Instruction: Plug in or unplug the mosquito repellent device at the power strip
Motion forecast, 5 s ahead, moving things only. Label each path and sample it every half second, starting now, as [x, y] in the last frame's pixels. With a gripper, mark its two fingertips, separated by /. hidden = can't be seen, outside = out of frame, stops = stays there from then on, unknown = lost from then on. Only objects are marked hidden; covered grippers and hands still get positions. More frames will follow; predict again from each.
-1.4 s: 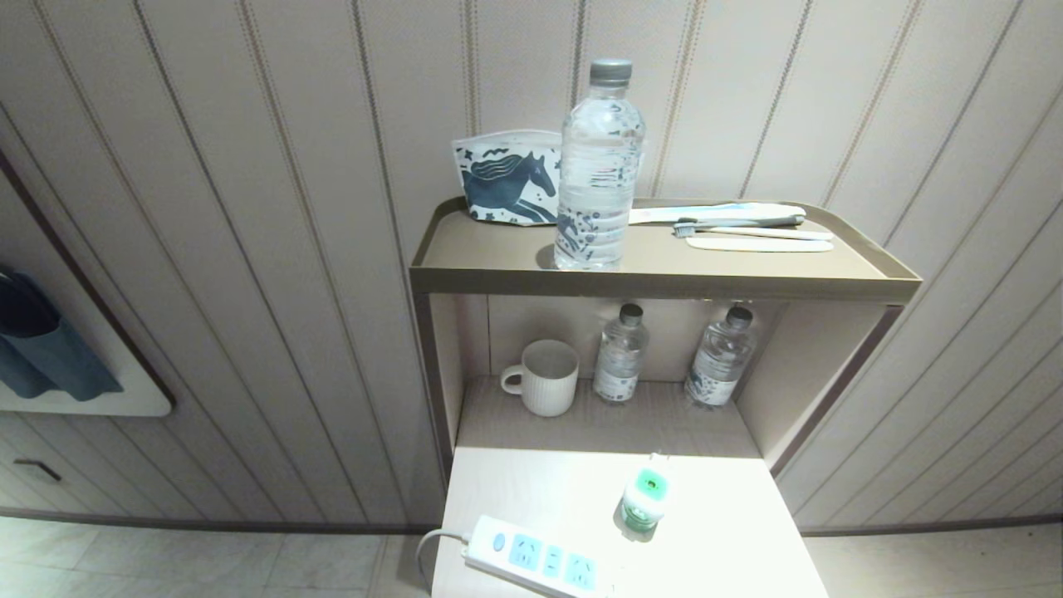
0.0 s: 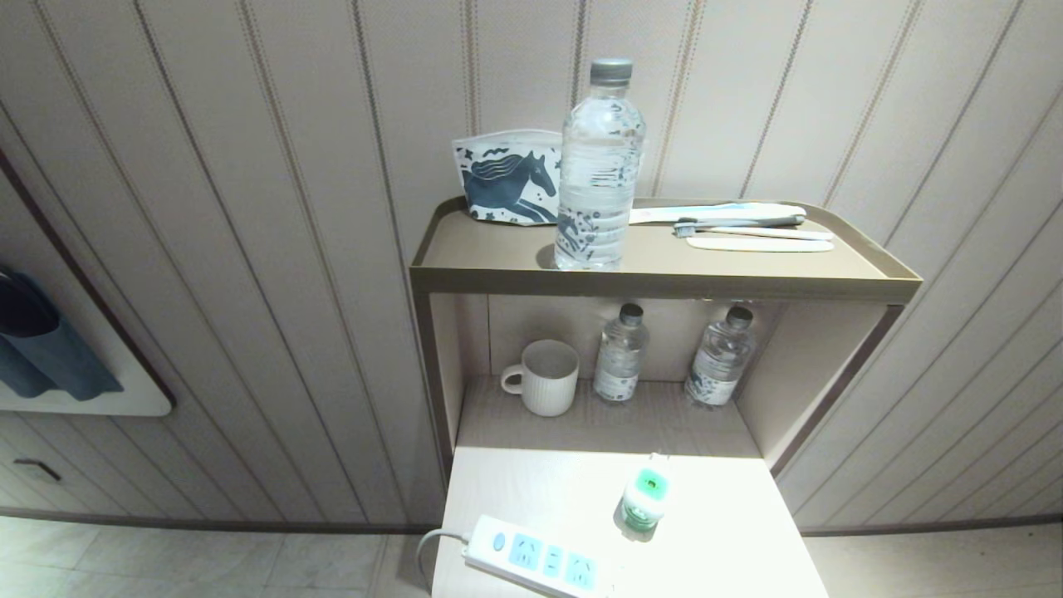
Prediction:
green mosquito repellent device: [644, 498] [644, 498] [644, 498] [644, 498] [646, 495] [652, 482] [658, 469] [668, 444] [680, 414] [684, 400] [684, 400]
white power strip: [538, 561] [538, 561] [538, 561] [538, 561] [539, 559] [540, 548] [542, 537] [545, 516] [549, 489] [550, 480] [550, 480]
robot's right gripper: outside outside [942, 596]/[945, 594] outside outside outside/[730, 596] [716, 582]/[720, 580] [717, 549]/[721, 547] [716, 518]/[720, 517] [730, 505]/[734, 503] [701, 497]/[745, 479]

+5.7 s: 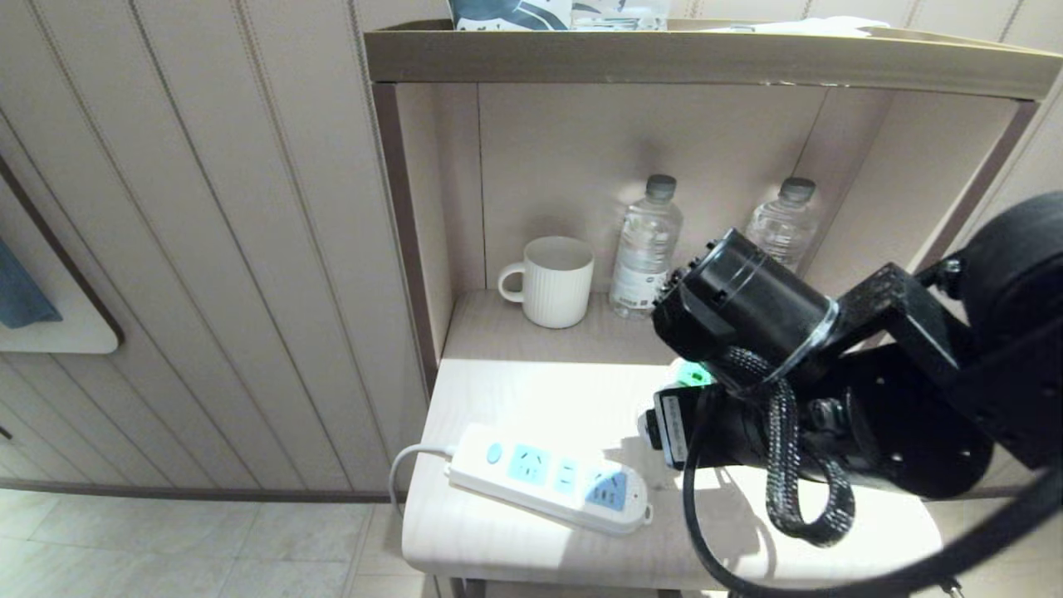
robot's right gripper: [645, 443]/[742, 428] [623, 417]/[723, 409] [621, 397]/[723, 392] [618, 389]/[719, 386] [611, 381]/[709, 378] [608, 374]/[706, 370] [634, 355]/[740, 352] [621, 411]/[727, 405] [622, 389]/[725, 384] [623, 381]/[723, 381] [614, 374]/[711, 371]

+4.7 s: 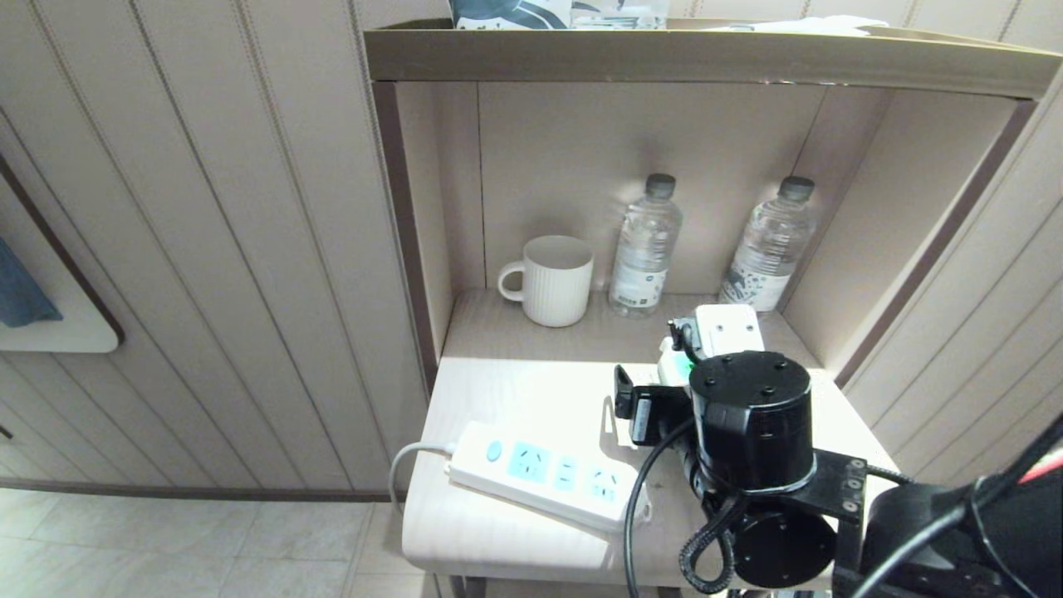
green mosquito repellent device: [684, 400] [684, 400] [684, 400] [693, 371] [702, 342] [707, 309] [706, 269] [702, 336] [686, 400] [696, 403] [707, 410]
robot's right gripper: [617, 382]/[716, 381] [614, 373]/[712, 369] [623, 376]/[698, 372] [641, 370]/[693, 368] [660, 335]/[718, 330] [654, 287]/[718, 277] [652, 270]/[720, 254] [663, 319]/[728, 317] [628, 411]/[690, 411] [640, 422]/[703, 419] [652, 421]/[715, 413]

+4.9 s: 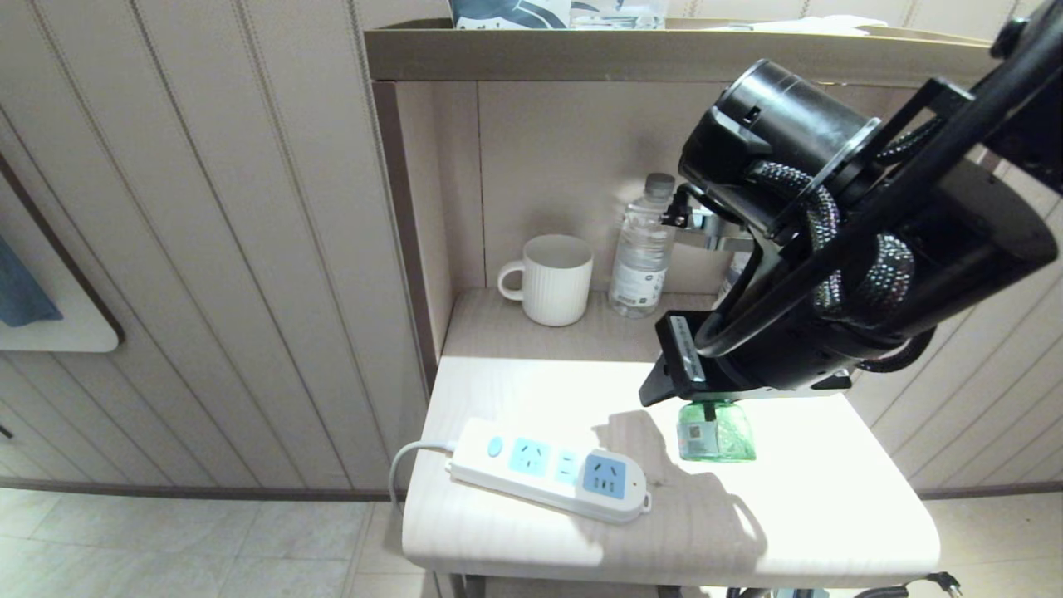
green mosquito repellent device: [711, 400] [697, 436] [683, 472] [652, 507] [624, 539] [619, 549] [613, 554] [611, 554] [612, 551] [614, 546] [616, 537]
white power strip: [550, 472] [547, 491] [544, 511] [543, 515] [543, 515] [543, 515] [543, 516] [541, 519] [540, 520] [541, 518] [547, 514]
robot's right gripper: [648, 417]/[711, 412] [654, 440]/[718, 428] [627, 486]/[689, 472] [606, 517]/[664, 501] [582, 555]/[641, 539] [579, 564]/[639, 551] [571, 570]/[629, 556] [571, 563]/[628, 551] [574, 565]/[631, 553] [577, 557]/[634, 546] [581, 552]/[637, 542]

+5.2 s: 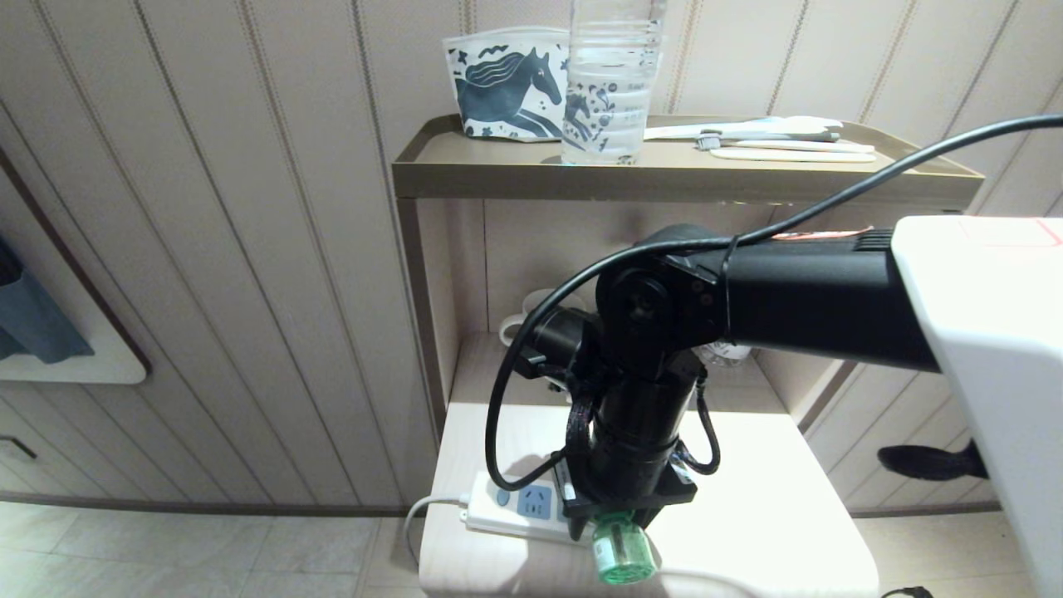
green mosquito repellent device: [618, 533] [624, 519] [623, 514] [622, 503] [624, 489] [626, 503] [627, 505] [624, 489] [623, 481] stops
white power strip: [550, 512] [559, 505] [561, 504] [561, 503] [562, 506] [563, 517] [564, 516] [566, 497] [566, 487] stops
robot's right gripper: [585, 547]/[640, 537] [594, 534]/[649, 526] [593, 543]/[647, 535] [587, 531]/[638, 525] [592, 534]/[643, 528] [596, 544]/[650, 538] [597, 536]/[650, 529] [592, 506]/[642, 501] [589, 489]/[638, 484] [593, 494]/[643, 489] [592, 491]/[642, 492]

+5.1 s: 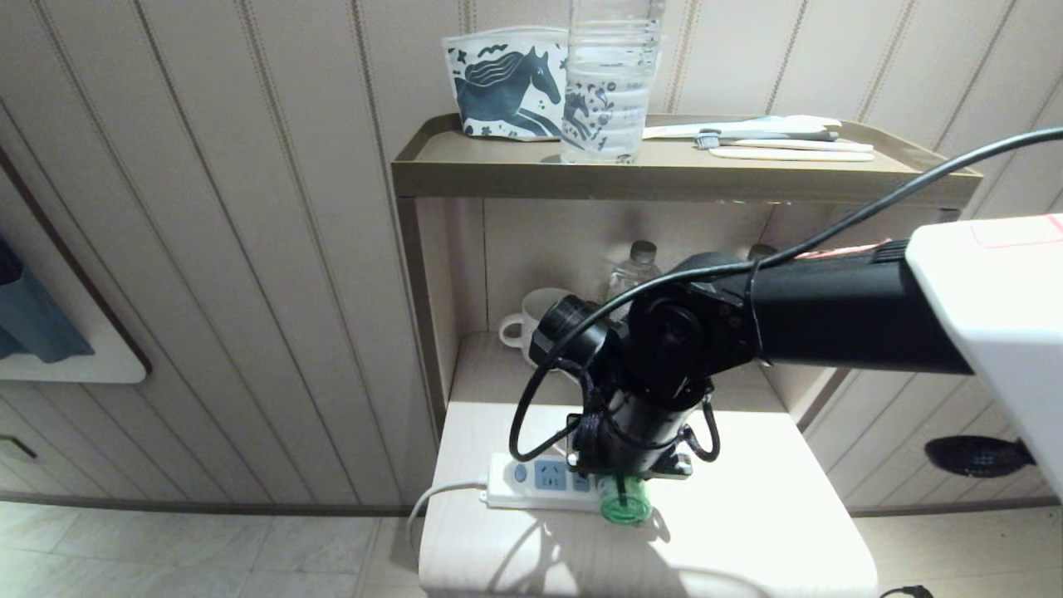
robot's right gripper: [593, 494]/[643, 495] [593, 504]/[642, 507] [582, 491]/[643, 496] [570, 477]/[652, 483] [574, 443]/[670, 449] [645, 421]/[716, 417] [871, 387]/[876, 386] outside outside outside outside

